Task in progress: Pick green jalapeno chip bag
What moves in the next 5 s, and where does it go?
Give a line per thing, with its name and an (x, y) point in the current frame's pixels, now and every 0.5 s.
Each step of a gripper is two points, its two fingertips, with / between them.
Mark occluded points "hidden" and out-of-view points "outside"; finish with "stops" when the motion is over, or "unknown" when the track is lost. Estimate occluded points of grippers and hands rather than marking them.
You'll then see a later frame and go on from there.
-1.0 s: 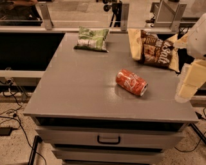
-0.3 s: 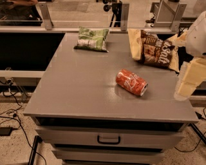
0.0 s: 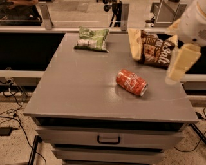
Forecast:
robot gripper with yellow fingers: (170, 82)/(165, 32) (151, 59)/(148, 14) (149, 58)/(146, 12) (135, 51)/(130, 8) (122, 45)/(119, 5) (114, 44)/(116, 7) (107, 46)/(112, 12) (103, 45)/(110, 15) (101, 42)/(110, 16) (99, 44)/(109, 19) (97, 45)/(108, 22)

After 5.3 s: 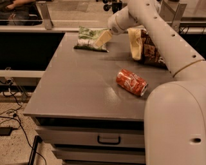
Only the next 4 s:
green jalapeno chip bag: (92, 40) (92, 40) (92, 40) (89, 42) (89, 43) (90, 43) (90, 43) (91, 41) (92, 33)
robot gripper with yellow fingers: (95, 46)/(107, 23) (94, 48)/(105, 25) (93, 47)/(102, 30) (95, 46)/(98, 38) (98, 47)/(99, 41) (100, 45)/(101, 41) (101, 43)/(101, 39) (102, 39)/(102, 36) (106, 32)/(106, 30)

